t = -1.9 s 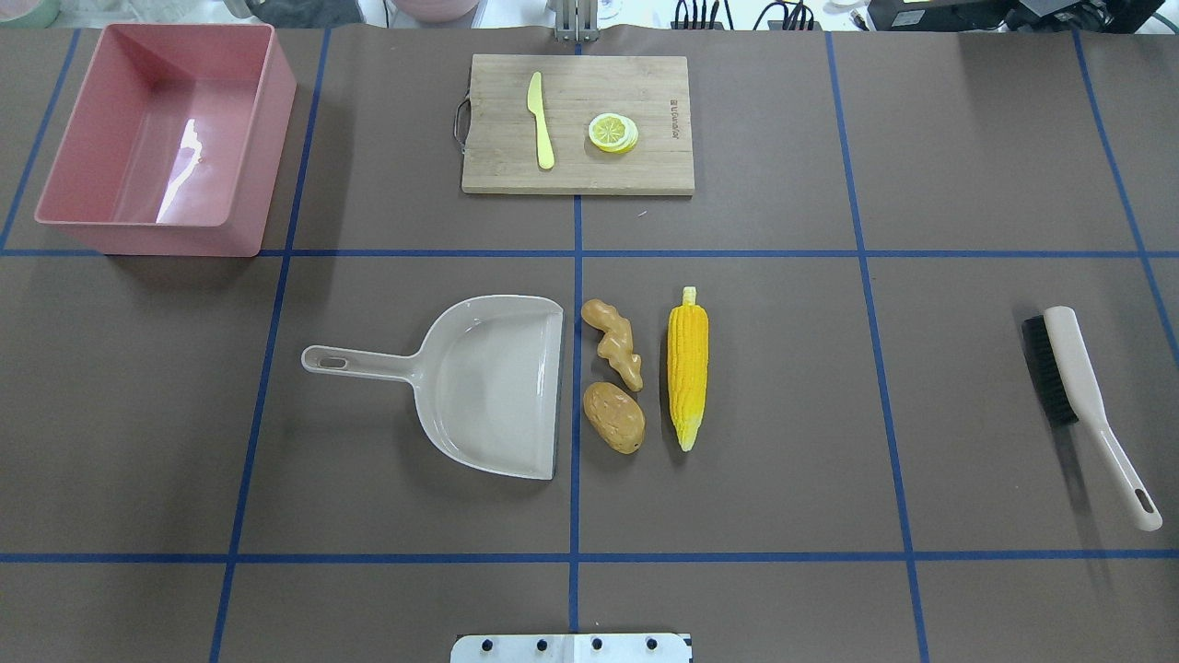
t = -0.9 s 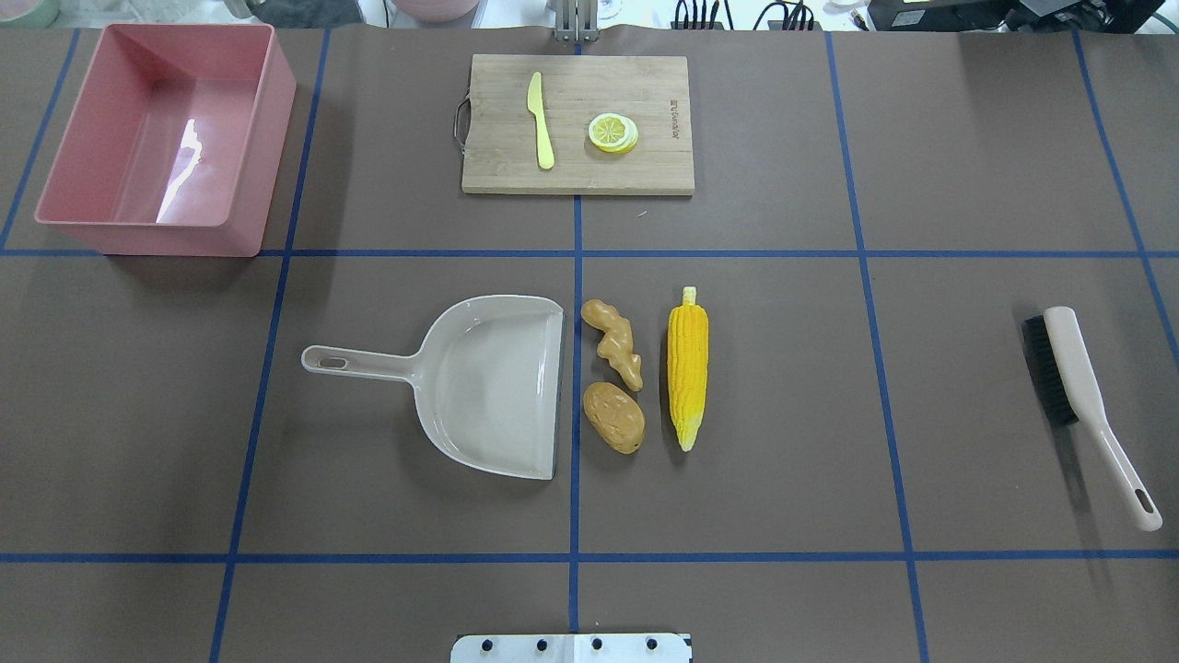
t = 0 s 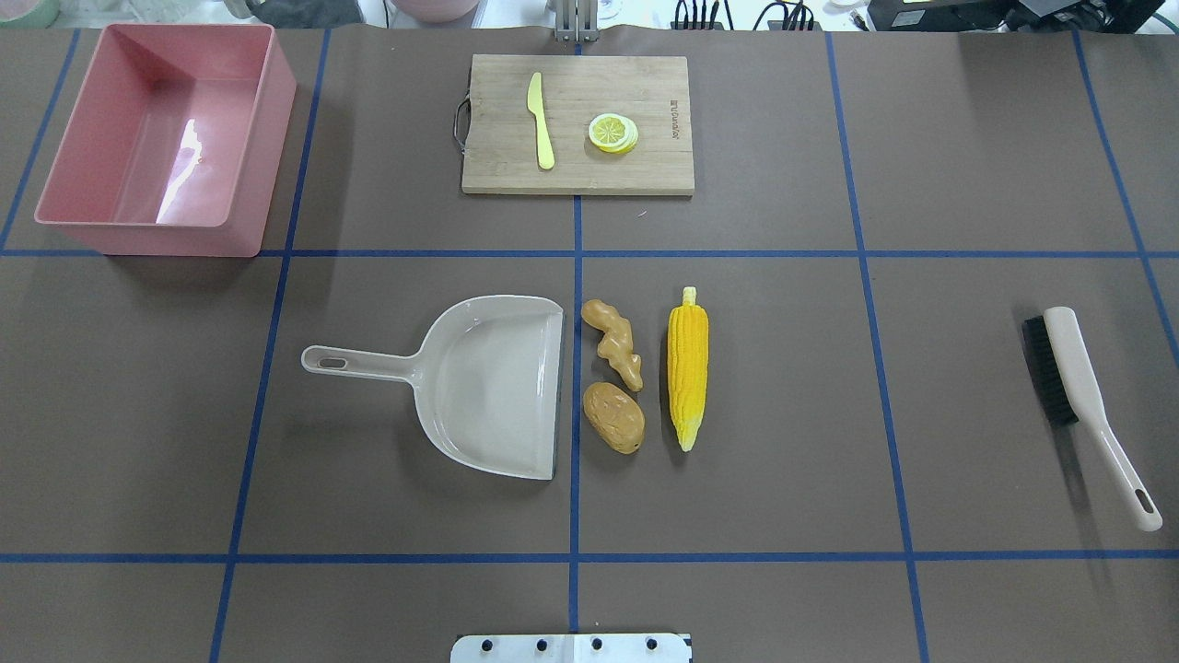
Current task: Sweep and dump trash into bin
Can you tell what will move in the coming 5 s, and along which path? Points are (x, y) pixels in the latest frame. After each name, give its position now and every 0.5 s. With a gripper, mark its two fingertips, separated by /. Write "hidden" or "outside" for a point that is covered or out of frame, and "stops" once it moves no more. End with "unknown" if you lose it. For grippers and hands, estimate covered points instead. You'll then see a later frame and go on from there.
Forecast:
robot's left gripper: outside (16, 108)/(71, 151) (136, 130)/(173, 190) (210, 164)/(235, 234) (288, 184)/(306, 259) (392, 260)/(385, 342) (415, 315)/(403, 392) (360, 310)/(349, 384) (354, 306)/(347, 372) (361, 303)/(355, 369) (376, 304)/(369, 371)
robot's right gripper: outside outside outside outside outside outside outside outside outside (1129, 376)/outside (1091, 418)/(1162, 422)

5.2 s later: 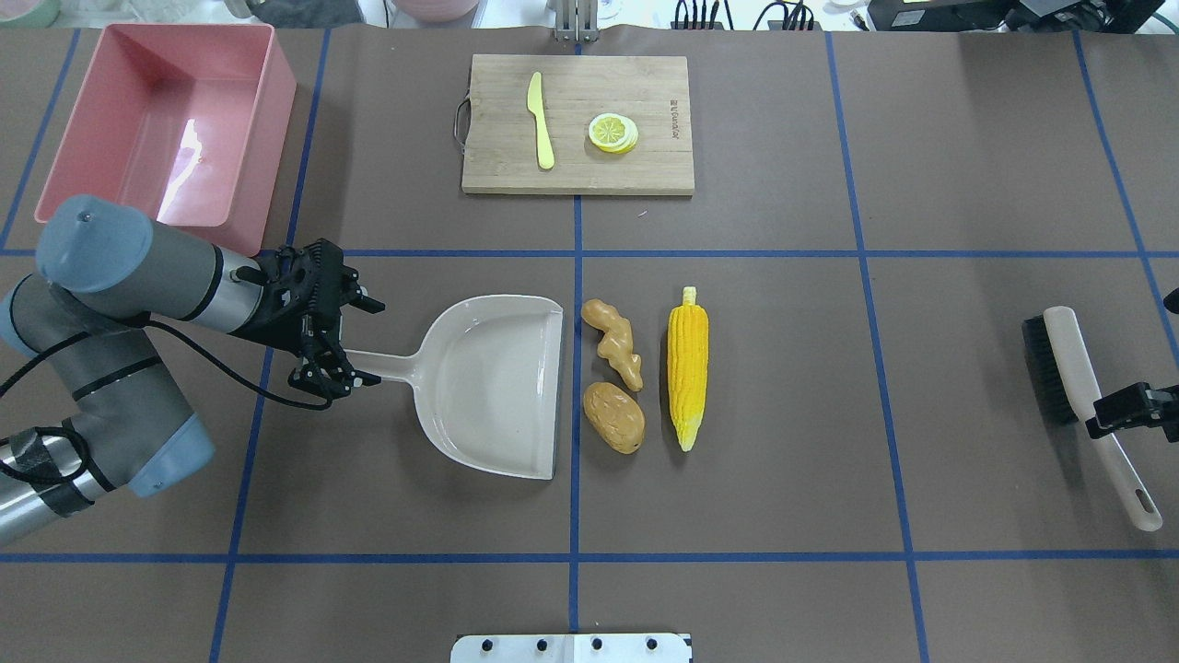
white brush with black bristles: (1083, 400) (1083, 400) (1083, 400) (1083, 400) (1083, 400) (1075, 398) (999, 381) (902, 365) (812, 377) (727, 407) (684, 400)
yellow corn cob: (687, 368) (687, 368) (687, 368) (687, 368) (687, 368) (687, 368) (687, 368) (687, 368) (687, 368) (679, 368) (642, 372)
robot's left gripper: (381, 313)/(375, 379) (398, 330)/(392, 396) (405, 343)/(398, 409) (407, 348)/(401, 414) (405, 347)/(401, 414) (402, 348)/(398, 414) (404, 348)/(400, 413) (415, 345)/(411, 410) stops
robot's right gripper: (1087, 431)/(1157, 433) (1089, 456)/(1160, 452) (1073, 473)/(1143, 470) (1077, 486)/(1147, 482) (1095, 494)/(1138, 491) (1100, 495)/(1120, 493) (1029, 481)/(1049, 478) (924, 457)/(944, 455) (821, 468)/(842, 465) (735, 499)/(757, 497) (687, 491)/(709, 489)

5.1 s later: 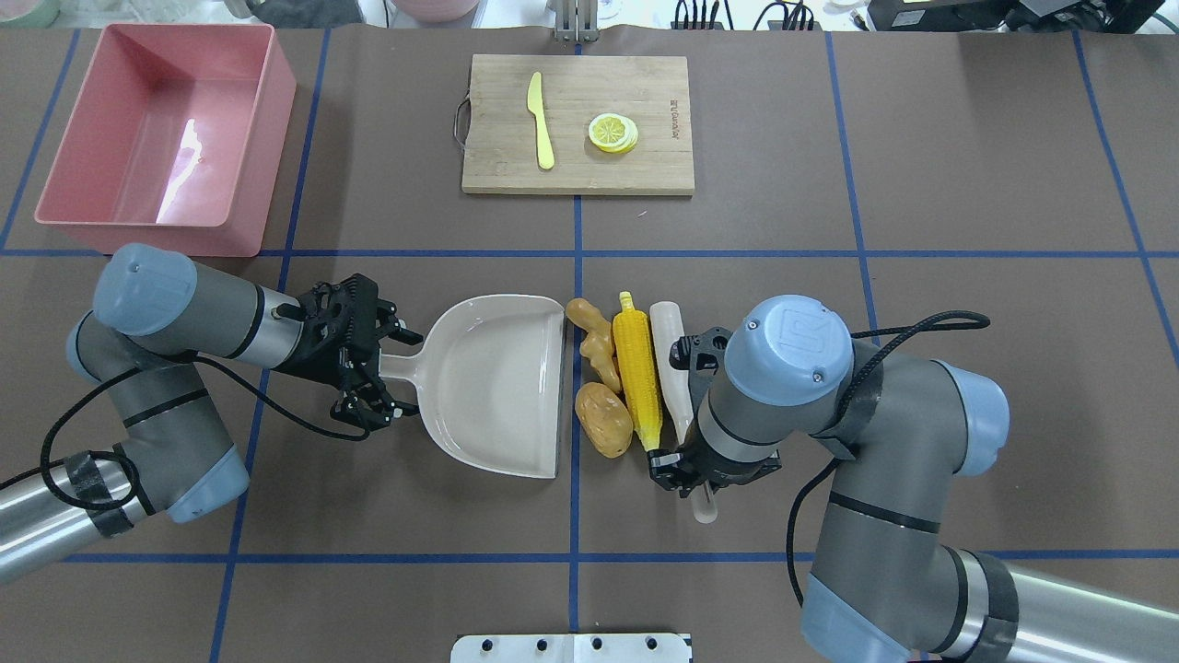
white brush with black bristles: (678, 400) (640, 396) (603, 397) (578, 394) (562, 390) (550, 387) (555, 384) (660, 374) (792, 360) (924, 345) (1025, 340)
yellow corn cob: (637, 372) (601, 373) (566, 379) (543, 379) (527, 379) (519, 381) stops
brown potato: (604, 420) (574, 439) (548, 446) (520, 442) (500, 438) (491, 435) stops
ginger root: (595, 343) (557, 347) (515, 352) (497, 355) (485, 358) (476, 362) stops
robot's right gripper: (680, 490)/(702, 488) (638, 487)/(660, 485) (597, 492)/(619, 490) (566, 486)/(589, 484) (555, 482)/(577, 480) (546, 480)/(569, 479) (544, 478)/(567, 476) (648, 468)/(672, 467) (789, 448)/(812, 448) (943, 428)/(966, 427) (1043, 437)/(1065, 436)

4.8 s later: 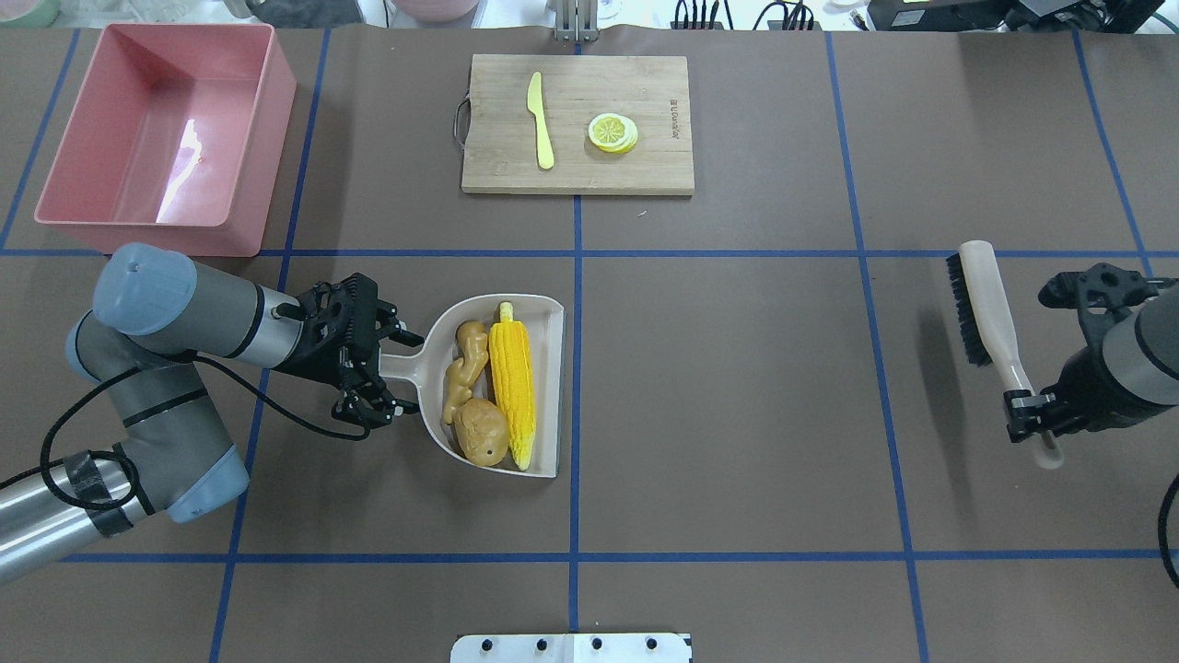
white dustpan: (472, 383) (481, 374) (484, 374) (479, 328) (413, 207) (321, 148) (216, 121) (147, 108) (147, 123) (159, 133) (220, 136)
white brush with black bristles: (997, 337) (1054, 343) (1072, 350) (1076, 354) (1076, 356) (1075, 361) stops
yellow corn cob: (512, 385) (524, 378) (532, 378) (527, 337) (462, 214) (357, 137) (231, 86) (150, 65) (157, 105) (155, 139) (143, 151)
brown potato: (481, 431) (497, 425) (508, 424) (503, 383) (448, 260) (350, 184) (230, 133) (165, 98) (205, 93) (227, 102) (219, 124)
ginger root: (466, 368) (473, 367) (473, 368) (465, 330) (397, 223) (303, 164) (196, 129) (130, 123) (145, 170) (153, 205) (153, 208)
robot's left gripper: (419, 345)/(415, 409) (425, 365)/(423, 393) (427, 366)/(425, 390) (423, 331)/(422, 356) (365, 217)/(371, 242) (247, 171)/(262, 188) (156, 149)/(171, 145) (114, 179)/(123, 161) (121, 188)/(128, 164) (123, 189)/(130, 169) (143, 178)/(152, 178)
robot's right gripper: (1009, 434)/(1032, 433) (1073, 439)/(1095, 437) (1090, 442)/(1110, 441) (1095, 445)/(1115, 445) (1095, 447)/(1115, 447) (1093, 448)/(1113, 447) (1084, 446)/(1124, 445) (1100, 426)/(1168, 430) outside outside outside

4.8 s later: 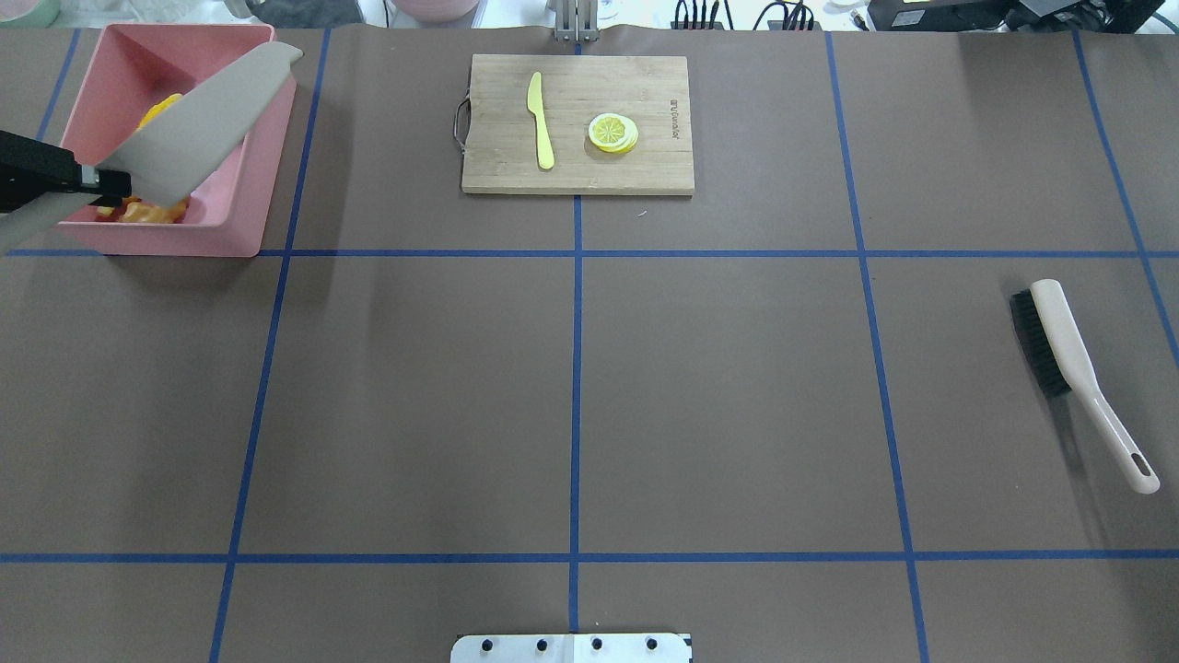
white dustpan: (181, 133) (270, 140) (347, 165) (391, 238) (434, 312) (446, 353) (444, 379) (445, 398) (447, 397) (452, 389) (456, 379)
robot's left gripper: (128, 191)/(137, 183) (181, 175)/(189, 185) (290, 192)/(299, 216) (369, 247)/(369, 276) (387, 306)/(382, 332) (383, 348)/(381, 373) (384, 364)/(381, 389) (385, 374)/(379, 398) (388, 371)/(381, 395) (396, 364)/(390, 388) (402, 360)/(397, 384)

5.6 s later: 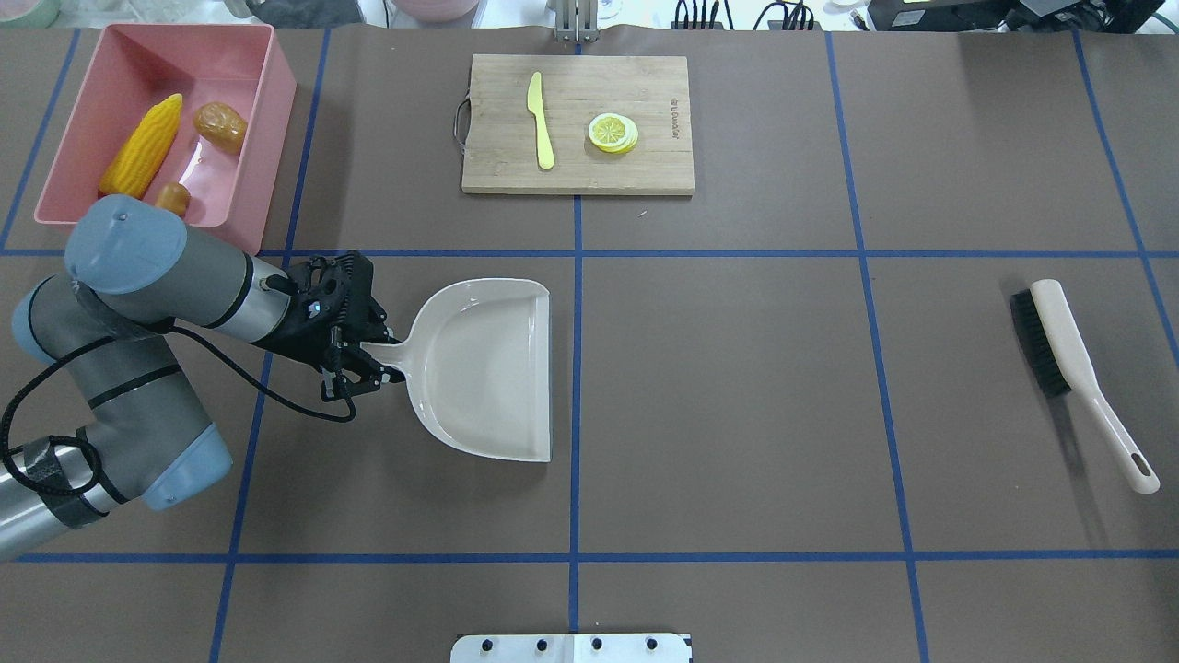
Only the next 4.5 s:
robot's left gripper: (404, 354)/(401, 378) (404, 349)/(401, 381) (395, 328)/(386, 397) (348, 277)/(344, 352) (262, 158)/(284, 234) (156, 170)/(198, 233) outside/(6, 262) outside outside outside

